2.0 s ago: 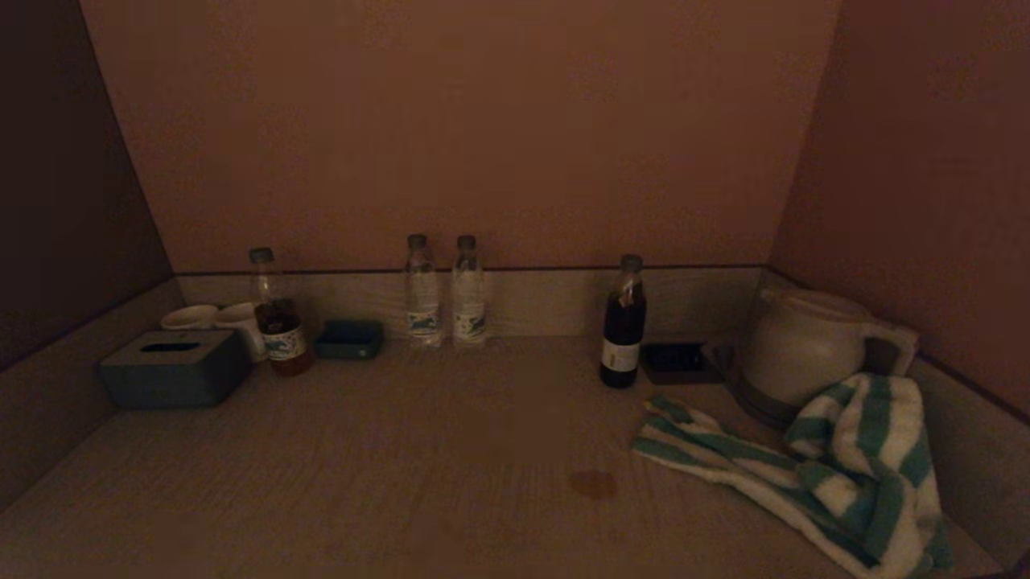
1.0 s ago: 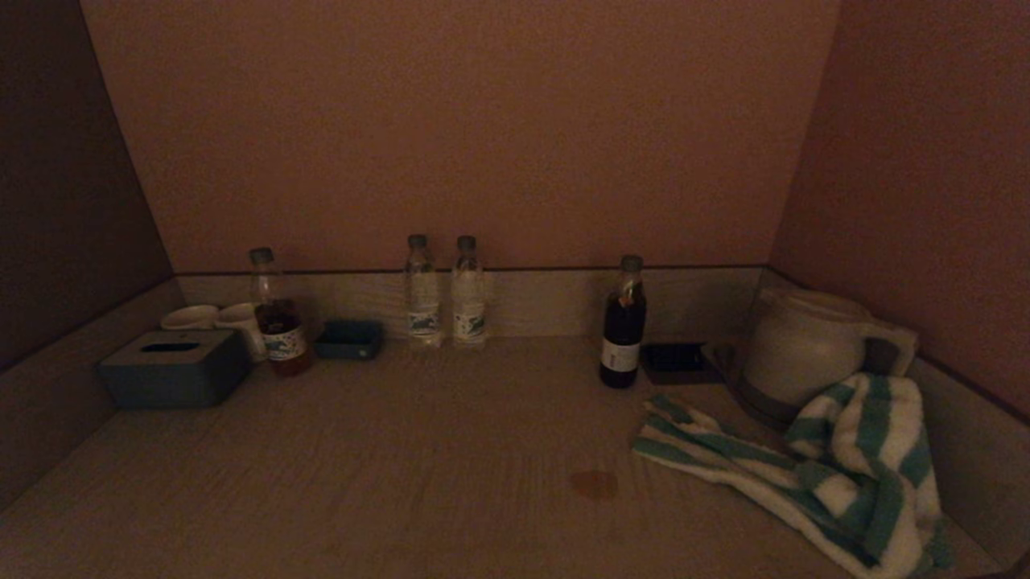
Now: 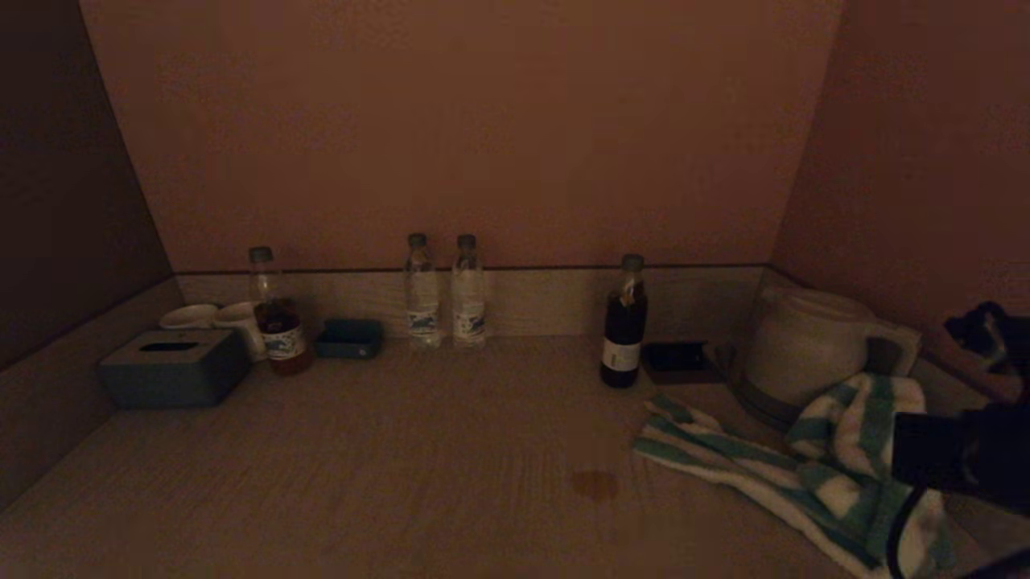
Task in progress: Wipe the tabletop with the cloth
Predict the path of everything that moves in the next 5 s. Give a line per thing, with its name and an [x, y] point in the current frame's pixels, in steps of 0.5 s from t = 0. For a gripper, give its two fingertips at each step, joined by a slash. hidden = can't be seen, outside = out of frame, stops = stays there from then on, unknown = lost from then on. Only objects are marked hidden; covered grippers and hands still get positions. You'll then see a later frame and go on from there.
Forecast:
green and white striped towel: [830, 470] [830, 470] [830, 470] [830, 470] [830, 473] [829, 476] [824, 462] [815, 431] [805, 401] [773, 399] [732, 437]
robot's right gripper: [893, 426]/[893, 426] [845, 416]/[862, 420] [811, 434]/[882, 457] [818, 465]/[913, 499] [814, 484]/[917, 522] [831, 515]/[882, 534] [831, 497]/[837, 499] [793, 462]/[799, 464] [796, 347]/[802, 349] [791, 300]/[796, 302] [705, 356]/[710, 358]

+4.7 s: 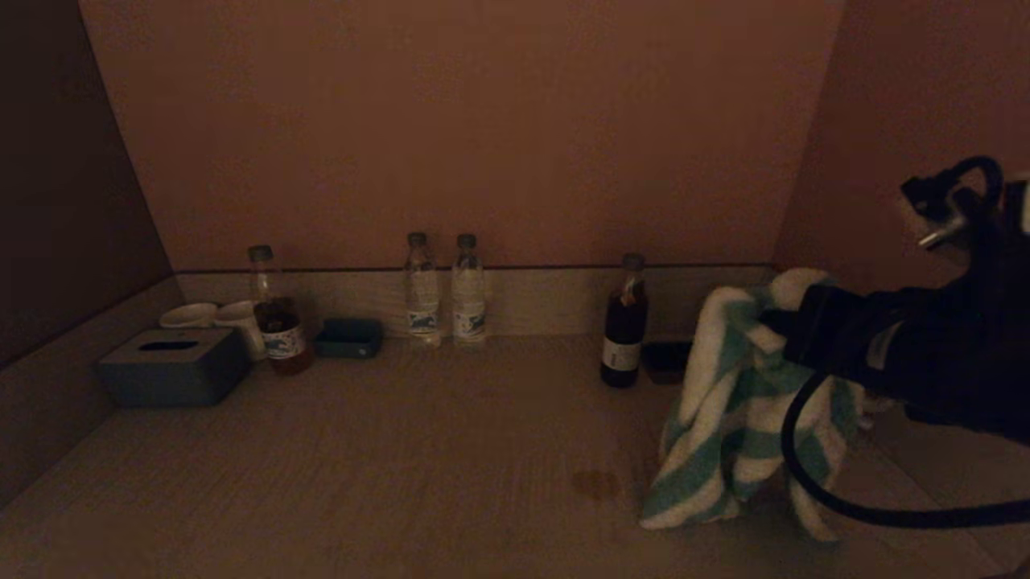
green and white striped towel: [758, 404] [721, 451] [713, 468] [706, 476] [695, 478] [680, 478] [652, 478] [626, 482] [613, 491] [597, 498] [603, 494]
robot's right gripper: [759, 313]/[764, 315] [686, 375]/[691, 377] [656, 400]/[661, 402] [634, 416]/[638, 417] [607, 434]/[611, 435] [586, 441]/[590, 442] [544, 456]/[548, 456] [531, 479]/[536, 478] [532, 522]/[537, 520] [495, 530]/[500, 527] [537, 540]/[542, 538]

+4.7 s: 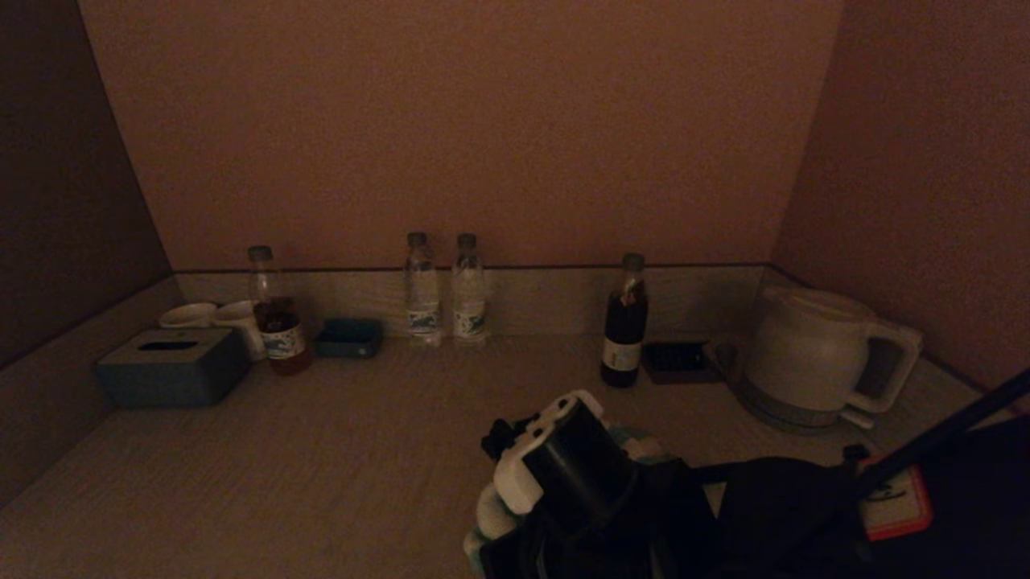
green and white striped towel: [589, 502] [616, 487] [643, 473] [655, 458] [661, 444] [666, 434] [672, 428] [681, 417] [703, 405] [722, 402] [737, 406]
robot's right gripper: [499, 540]/[504, 537] [574, 526]/[579, 524] [628, 492]/[633, 492] [648, 468]/[653, 468] [651, 432]/[656, 432] [657, 404]/[662, 404] [665, 392]/[669, 392] [677, 371]/[681, 371] [713, 349]/[718, 350] [752, 340]/[757, 341] [776, 336]/[781, 338]

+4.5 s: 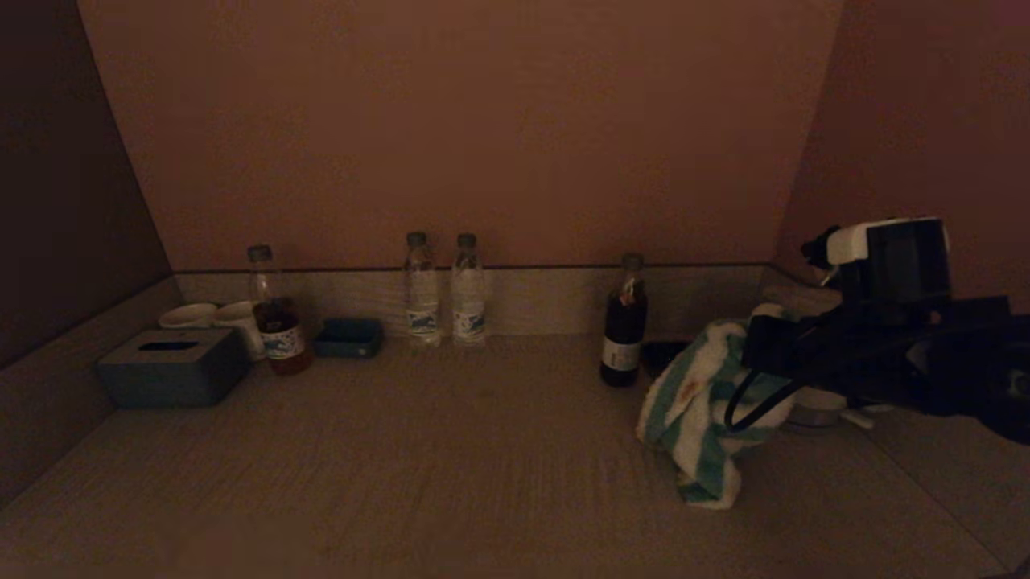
green and white striped towel: [721, 402] [736, 406] [752, 410] [768, 414] [788, 417] [801, 420] [809, 425] [818, 430] [828, 436] [829, 445] [831, 453]
robot's right gripper: [750, 341]/[755, 342] [774, 336]/[780, 338] [794, 338]/[799, 340] [821, 342]/[826, 343] [855, 353]/[861, 355] [878, 360]/[885, 361] [889, 369]/[896, 371] [904, 370]/[912, 372] [914, 371]/[921, 373] [912, 374]/[919, 376] [901, 375]/[925, 381]

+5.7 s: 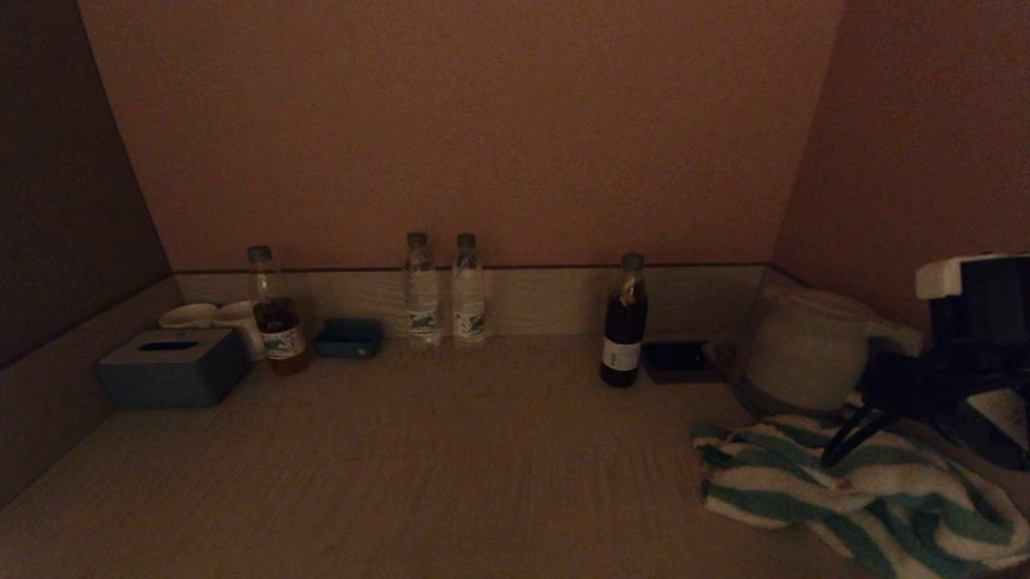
robot's right gripper: [864, 366]/[962, 391] [856, 367]/[971, 396] [851, 375]/[973, 405] [835, 387]/[956, 418] [799, 394]/[908, 424] [781, 409]/[883, 439] [783, 417]/[860, 439] [823, 455]/[824, 455] [836, 480]/[837, 480] [857, 504]/[857, 504] [900, 525]/[901, 525]

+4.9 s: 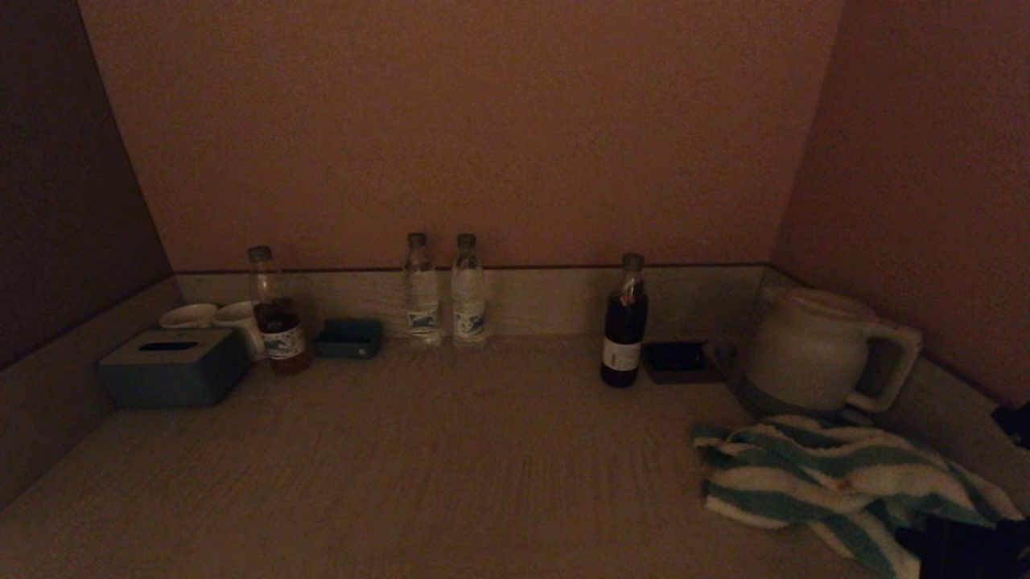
robot's right gripper: [893, 522]/[894, 522] [960, 553]/[961, 553] outside outside outside outside outside stops

